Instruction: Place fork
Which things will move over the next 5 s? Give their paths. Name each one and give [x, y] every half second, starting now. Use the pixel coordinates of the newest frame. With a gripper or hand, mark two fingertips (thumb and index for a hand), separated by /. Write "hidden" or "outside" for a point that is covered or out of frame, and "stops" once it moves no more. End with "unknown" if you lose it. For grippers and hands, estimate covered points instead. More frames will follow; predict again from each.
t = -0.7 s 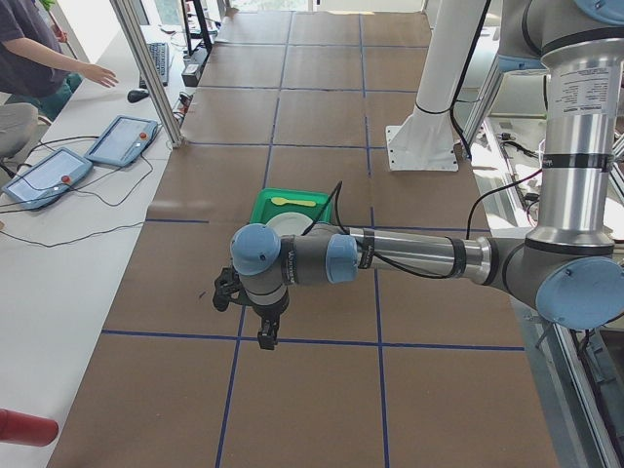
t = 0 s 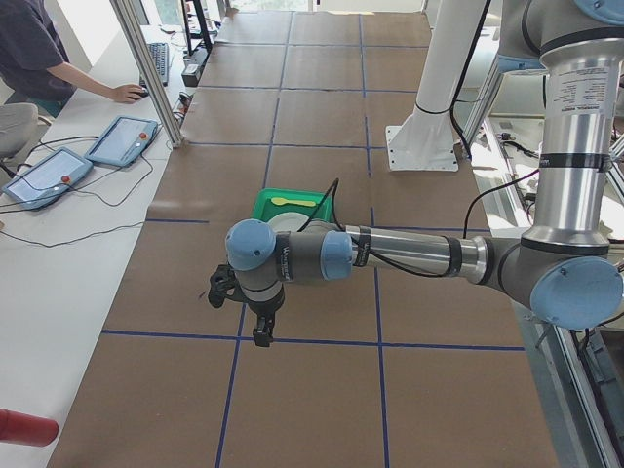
pale plastic fork: hidden hidden hidden hidden hidden [295, 236] [295, 236] [295, 236] [295, 236] [289, 237] [275, 240]
black robot gripper: [261, 346]/[263, 341] [263, 310]/[265, 305] [264, 274]/[266, 268] [272, 263]/[273, 258] [281, 260]/[283, 254] [291, 256]/[292, 251] [294, 254]/[295, 248] [295, 251]/[296, 245] [297, 245]/[298, 240] [293, 244]/[294, 239] [282, 248]/[283, 244]
human hand on the left: [139, 88]/[147, 93] [139, 87]/[148, 92] [139, 87]/[148, 92] [139, 87]/[148, 92] [139, 87]/[148, 92] [139, 87]/[148, 92] [139, 87]/[148, 92] [136, 87]/[144, 92] [90, 96]/[93, 102] [56, 101]/[56, 109] [41, 104]/[42, 111]

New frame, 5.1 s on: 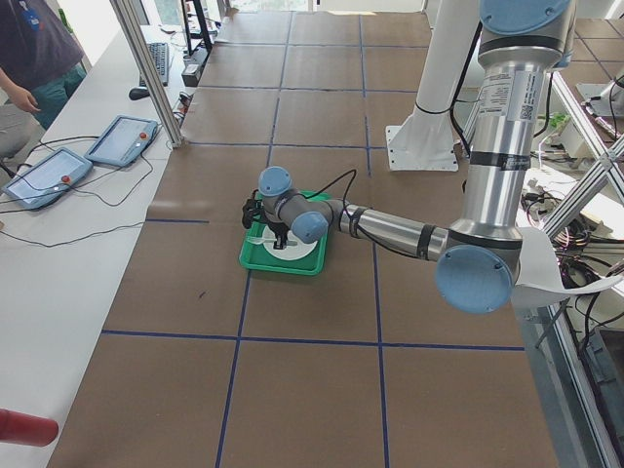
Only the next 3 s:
pale plastic fork: [271, 241] [273, 250] [275, 258] [276, 262] [276, 262] [276, 262] hidden
black robot gripper: [279, 249]/[280, 245] [280, 257]/[281, 254] [281, 265]/[282, 261] [279, 270]/[280, 265] [270, 279]/[271, 275] [253, 303]/[255, 298] [251, 330]/[253, 325]
human hand on the left: [37, 104]/[38, 111] outside outside outside [38, 142]/[29, 152] stops
human hand on the right: [76, 40]/[81, 49] [67, 48]/[72, 55] [58, 55]/[63, 61] [48, 60]/[54, 67] [45, 68]/[52, 72] [48, 68]/[54, 74] [51, 70]/[57, 75]

